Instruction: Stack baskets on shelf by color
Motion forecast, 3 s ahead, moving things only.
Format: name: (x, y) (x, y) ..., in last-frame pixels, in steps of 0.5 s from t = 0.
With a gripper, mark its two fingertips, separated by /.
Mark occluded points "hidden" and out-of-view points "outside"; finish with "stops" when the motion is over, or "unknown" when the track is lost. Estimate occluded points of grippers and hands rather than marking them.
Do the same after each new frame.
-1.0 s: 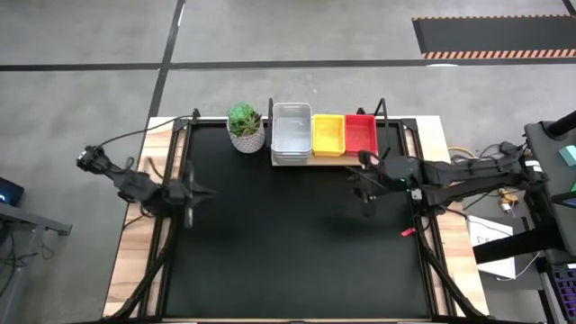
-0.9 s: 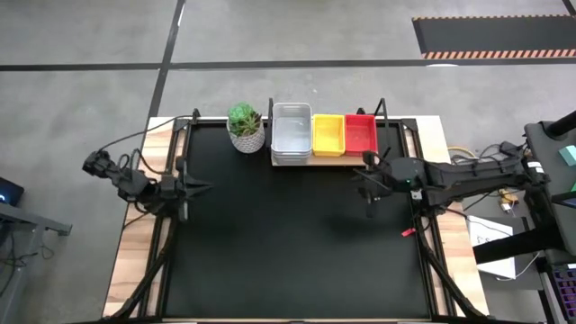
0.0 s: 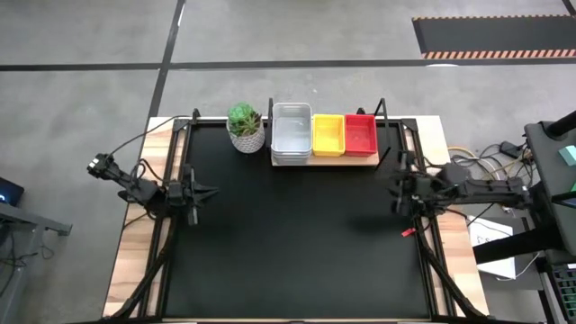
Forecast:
right gripper: (389, 177)/(388, 190) (385, 184)/(384, 193) (380, 190)/(380, 196) (377, 195)/(377, 198) stops

